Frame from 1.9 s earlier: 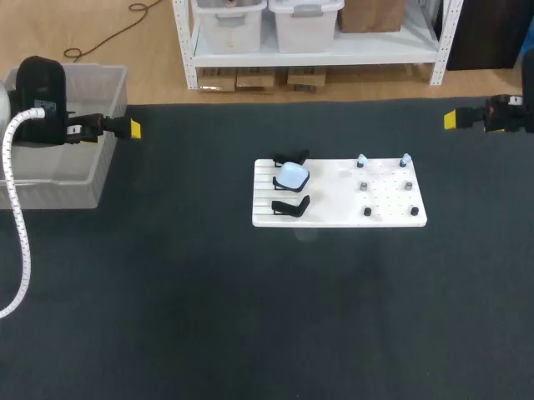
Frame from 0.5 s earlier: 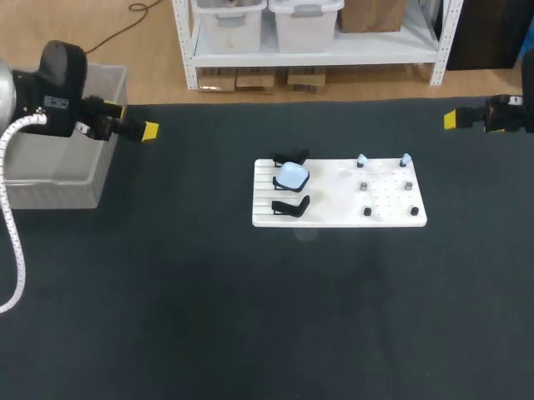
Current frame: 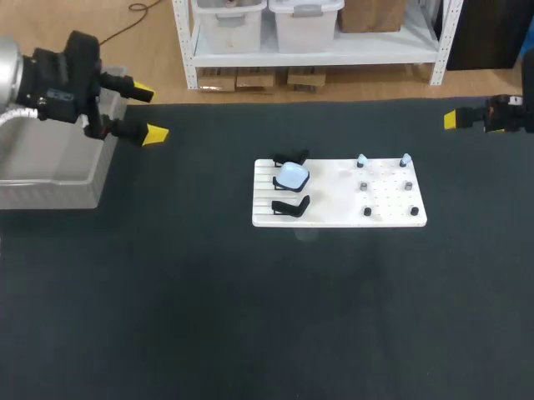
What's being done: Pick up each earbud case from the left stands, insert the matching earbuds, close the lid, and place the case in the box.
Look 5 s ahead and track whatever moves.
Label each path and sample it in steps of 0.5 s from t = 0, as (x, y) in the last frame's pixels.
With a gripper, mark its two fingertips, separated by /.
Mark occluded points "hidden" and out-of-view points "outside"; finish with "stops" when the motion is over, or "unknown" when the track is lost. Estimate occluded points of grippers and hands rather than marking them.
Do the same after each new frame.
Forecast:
robot's left gripper: (150, 98)/(162, 132) (193, 111)/(192, 147) (221, 122)/(218, 154) (244, 143)/(238, 175) (262, 153)/(257, 184) (272, 162)/(269, 190) (281, 163)/(279, 190) (283, 166)/(282, 186) (286, 169)/(286, 187) (289, 171)/(288, 185) (290, 173)/(290, 181)

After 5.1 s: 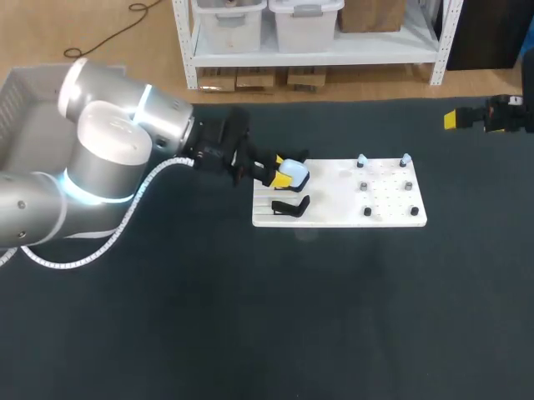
light blue earbud case: (293, 173) (284, 160) (275, 148) (270, 141) (279, 143) stops
robot's left gripper: (290, 173)/(290, 180) (283, 146)/(282, 155) (270, 139)/(269, 148) (270, 140)/(270, 149) (279, 142)/(278, 152) stops
robot's right gripper: (448, 125)/(485, 127) (448, 125)/(485, 127) (448, 125)/(485, 127) (448, 125)/(485, 127) (439, 126)/(476, 128) (396, 141)/(432, 136) (347, 153)/(385, 137) (315, 158)/(357, 140) (296, 162)/(341, 144) (288, 158)/(332, 142) (288, 153)/(331, 138)

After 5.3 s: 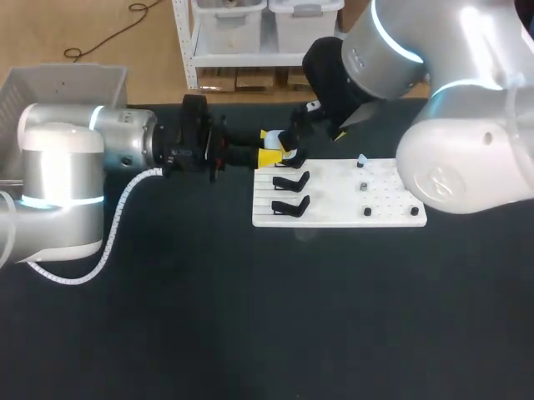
robot's right gripper: (287, 151)/(331, 137) (292, 133)/(336, 120) (339, 111)/(385, 97) (390, 145)/(434, 125) (393, 165)/(433, 140) (397, 165)/(434, 139) (395, 165)/(432, 142) (397, 166)/(434, 144) (398, 167)/(428, 148) (402, 164)/(418, 154) (401, 165)/(417, 155)

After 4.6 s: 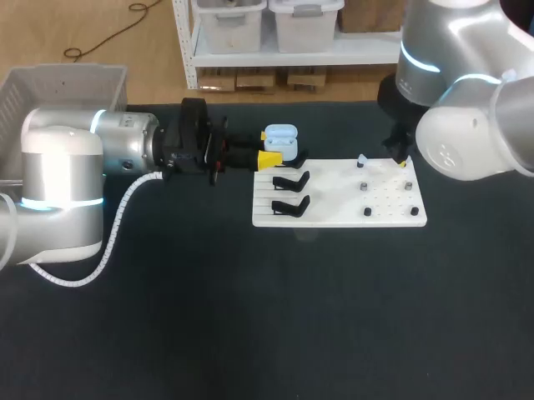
light blue earbud: (406, 159) (406, 159) (406, 159) (407, 159) (411, 154) (412, 138) (379, 128) (359, 129) (340, 131) (327, 130) (315, 128)
robot's right gripper: (402, 164)/(418, 154) (401, 165)/(416, 155) (401, 164)/(416, 154) (405, 163)/(414, 157) (407, 156)/(414, 151) (409, 142)/(417, 138) (377, 132)/(387, 129) (352, 133)/(362, 131) (339, 133)/(350, 130) (317, 128)/(328, 128) (304, 126)/(315, 125)

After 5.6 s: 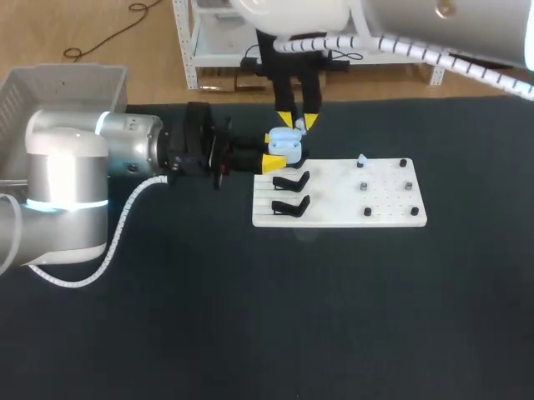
light blue earbud: (300, 126) (295, 127) (291, 130) (289, 134) (287, 137) (290, 138) (291, 141) stops
robot's right gripper: (299, 127)/(309, 128) (293, 129)/(302, 131) (289, 131)/(299, 132) (288, 135)/(298, 137) (287, 138)/(296, 139) (289, 139)/(298, 140) (290, 140)/(300, 141) (277, 138)/(307, 141) (279, 115)/(331, 116) (335, 106)/(382, 113) (351, 127)/(387, 136)

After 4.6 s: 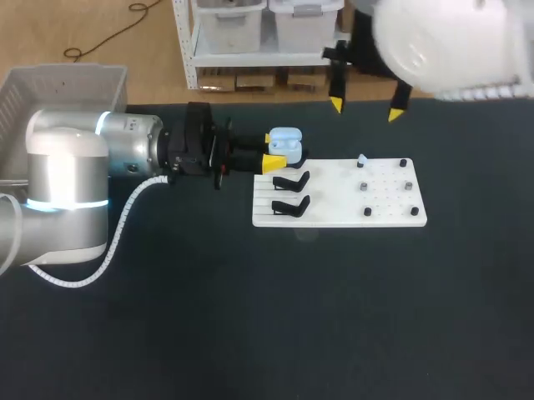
light blue earbud: (362, 159) (362, 159) (362, 159) (362, 159) (362, 159) (362, 159) (362, 159) (363, 156) (366, 148) (361, 120) (349, 102)
robot's right gripper: (343, 109)/(388, 118) (354, 131)/(386, 139) (357, 152)/(382, 157) (359, 158)/(379, 162) (359, 162)/(378, 166) (359, 160)/(374, 164) (360, 162)/(372, 165) (360, 161)/(368, 164) (363, 153)/(371, 155) (360, 123)/(369, 124) (340, 102)/(351, 103)

